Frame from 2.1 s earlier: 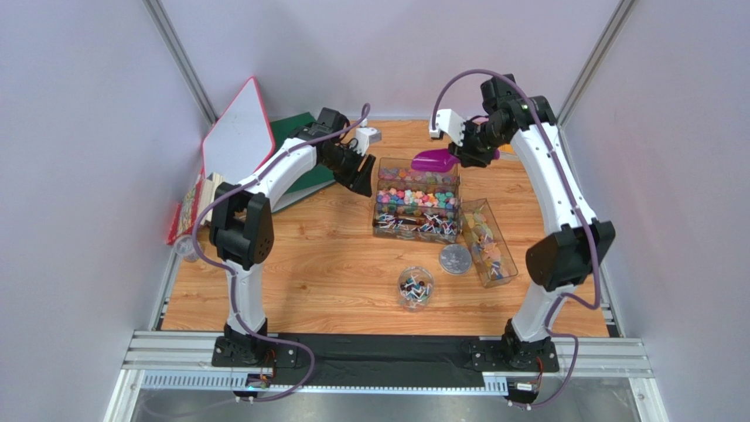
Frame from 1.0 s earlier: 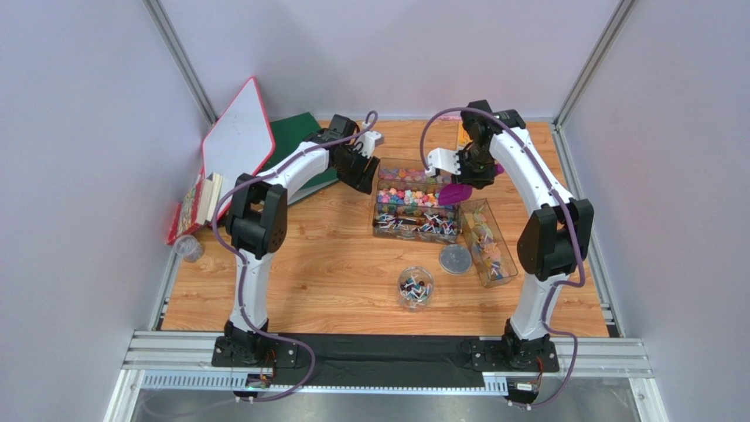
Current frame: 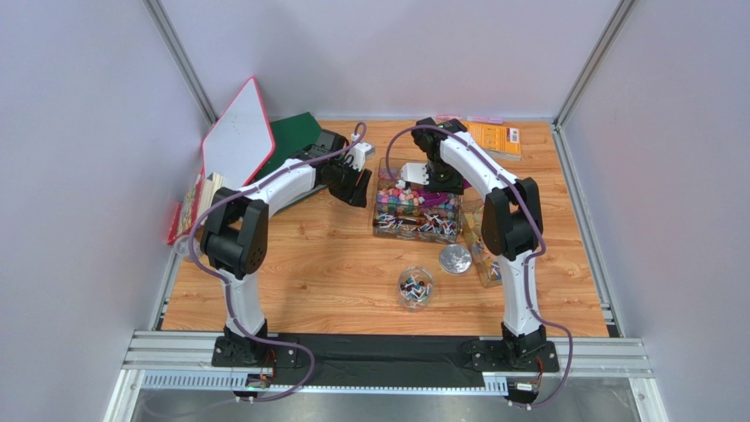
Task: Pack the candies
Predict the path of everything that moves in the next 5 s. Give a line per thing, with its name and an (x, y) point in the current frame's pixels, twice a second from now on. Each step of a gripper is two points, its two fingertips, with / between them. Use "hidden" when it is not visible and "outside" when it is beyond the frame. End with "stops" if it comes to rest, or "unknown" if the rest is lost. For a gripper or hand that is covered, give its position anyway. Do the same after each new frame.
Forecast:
purple scoop: (442, 195) (436, 196) (427, 197) (423, 200) stops
robot's left gripper: (353, 198)/(366, 206) (350, 201)/(363, 209) (342, 202)/(356, 210) (327, 202)/(341, 209) (320, 200)/(334, 208) (313, 183)/(327, 192) (311, 174)/(325, 184) (308, 173)/(323, 184) (307, 169)/(321, 180) stops
robot's right gripper: (463, 191)/(462, 185) (452, 193)/(451, 187) (434, 198)/(434, 192) (427, 204)/(427, 198) (426, 209)/(426, 203) (428, 208)/(428, 203) (427, 203)/(426, 198) (424, 205)/(422, 200) (423, 207)/(422, 201) (429, 207)/(428, 202) (434, 206)/(433, 201)

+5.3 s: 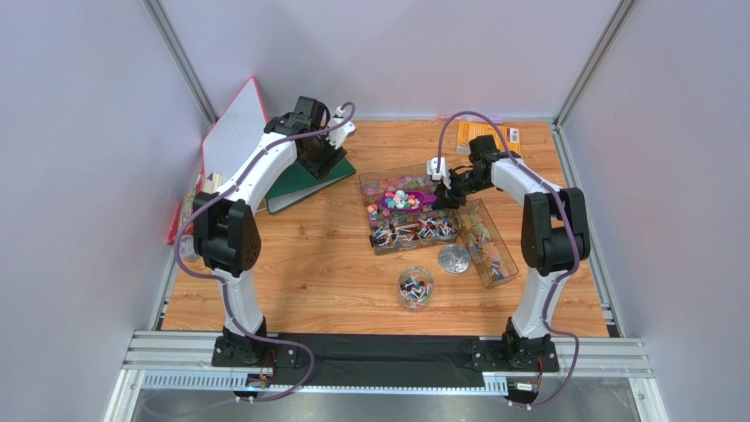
purple scoop: (418, 200) (421, 189) (430, 219) (443, 263) (451, 276) (455, 271) (455, 269) (451, 271) (448, 269) (448, 260) (448, 248)
robot's left gripper: (313, 164)/(326, 177) (315, 155)/(328, 168) (309, 148)/(324, 162) (314, 163)/(331, 191) (307, 153)/(326, 183) (309, 153)/(329, 182) (308, 150)/(329, 179) (307, 149)/(330, 177) (307, 149)/(331, 176) (303, 144)/(328, 171) (341, 159)/(360, 177)
robot's right gripper: (434, 205)/(433, 200) (437, 188)/(438, 182) (452, 225)/(452, 217) (470, 276)/(468, 268) (478, 280)/(477, 272) (486, 266)/(484, 258) (487, 264)/(484, 257) (482, 266)/(479, 258) (483, 262)/(480, 254) (484, 259)/(480, 251) (485, 248)/(484, 239)

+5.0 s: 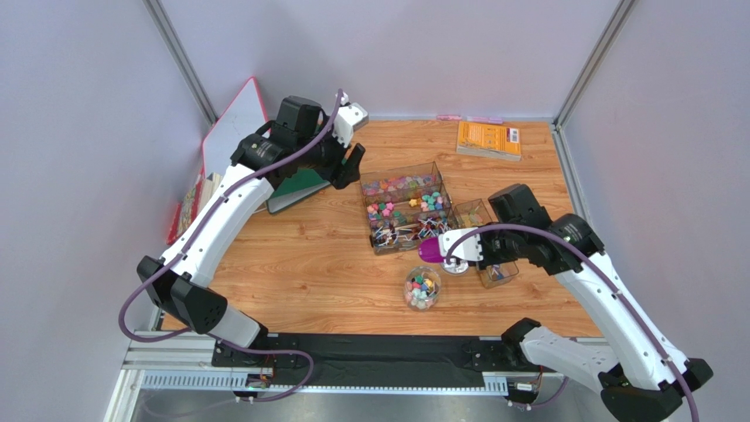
purple scoop: (449, 250) (419, 218) (417, 205) (420, 202) (427, 194) (429, 191) (430, 190) (430, 189) (441, 176) (452, 162) (450, 134)
robot's left gripper: (341, 159)/(360, 177) (382, 185)/(393, 196) (388, 190)/(395, 195) (396, 200)/(396, 200) (400, 190)/(400, 190) (402, 186)/(402, 186) (404, 184)/(404, 184) (403, 183)/(403, 183) (404, 181)/(403, 181) (392, 159)/(389, 154) (380, 111)/(402, 125)
robot's right gripper: (485, 248)/(484, 239) (451, 225)/(452, 217) (446, 214)/(448, 205) (438, 222)/(449, 190) (441, 198)/(452, 168) (450, 207)/(456, 181) (456, 199)/(458, 189) (457, 206)/(460, 190) (459, 197)/(461, 189) (480, 171)/(482, 163) (475, 136)/(476, 128)

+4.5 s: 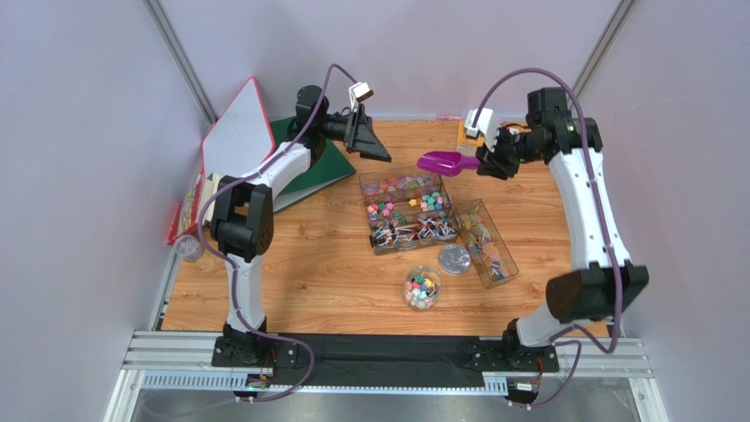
purple scoop: (452, 163) (450, 134) (441, 152) (432, 165) (424, 171) (415, 176) (407, 179) (403, 181) (401, 182) stops
robot's left gripper: (392, 159)/(389, 154) (380, 111)/(402, 125) (336, 179)/(352, 188) (338, 187)/(354, 197) (341, 191)/(357, 201) (340, 195)/(356, 204) (341, 197)/(356, 205) (340, 199)/(356, 207) (339, 198)/(355, 205) (336, 196)/(352, 204) (326, 191)/(342, 200)
robot's right gripper: (480, 171)/(482, 163) (475, 136)/(476, 128) (465, 145)/(462, 138) (452, 157)/(449, 151) (448, 159)/(445, 153) (438, 165)/(435, 159) (431, 174)/(428, 169) (424, 178)/(421, 172) (420, 182)/(417, 176) (418, 186)/(416, 180) (416, 189)/(413, 183)

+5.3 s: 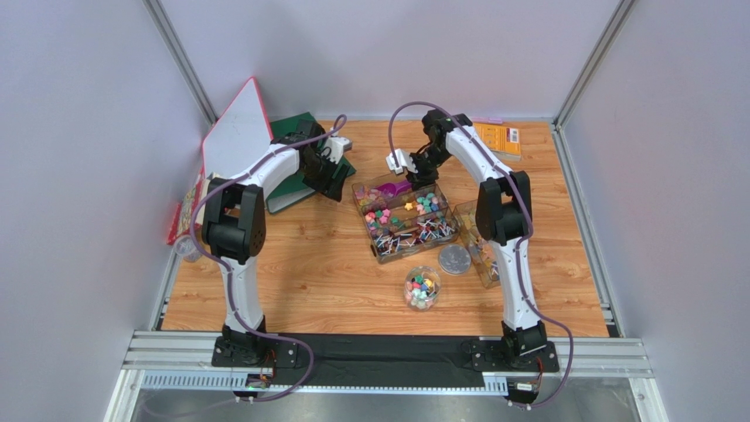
purple scoop: (396, 189) (400, 190) (398, 193) (397, 195) (400, 197) (404, 198) (411, 191) (419, 175) (431, 194) (446, 233) (452, 256)
round silver lid: (455, 259) (456, 265) (456, 265) (456, 265) (458, 272) (457, 278) stops
robot's left gripper: (324, 191)/(340, 200) (323, 192)/(339, 201) (325, 193)/(340, 202) (325, 193)/(340, 202) (321, 190)/(339, 202) (319, 172)/(339, 188) (315, 168)/(335, 185) (310, 159)/(331, 179) (316, 147)/(340, 170) (317, 162)/(339, 184) (312, 162)/(335, 185)
robot's right gripper: (415, 190)/(412, 184) (418, 197)/(412, 186) (413, 194)/(411, 189) (411, 199)/(409, 194) (415, 203)/(413, 198) (421, 204)/(420, 199) (427, 201)/(427, 196) (431, 186)/(432, 179) (453, 216)/(453, 209) (477, 244)/(476, 236) (482, 257)/(481, 249)

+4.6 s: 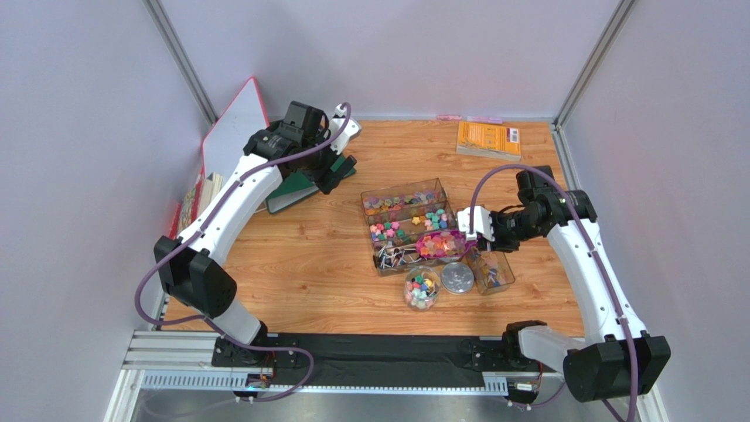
purple scoop: (450, 244) (453, 261) (452, 270) (450, 272) (449, 272) (450, 270) (453, 261) (472, 250) (491, 253) (495, 240) (491, 210)
robot's left gripper: (315, 162)/(337, 185) (312, 164)/(334, 187) (311, 166)/(333, 189) (310, 167)/(333, 189) (309, 165)/(333, 187) (313, 162)/(336, 185) (318, 166)/(341, 188) (366, 198)/(374, 206) (395, 195)/(395, 195) (388, 211)/(388, 211) (383, 217)/(383, 217)
robot's right gripper: (481, 247)/(479, 239) (482, 263)/(481, 255) (486, 269)/(483, 260) (482, 270)/(479, 262) (484, 265)/(481, 257) (488, 262)/(485, 254) (489, 255)/(487, 246) (494, 268)/(498, 260) (507, 268)/(513, 263) (507, 263)/(514, 260) (500, 219)/(506, 217)

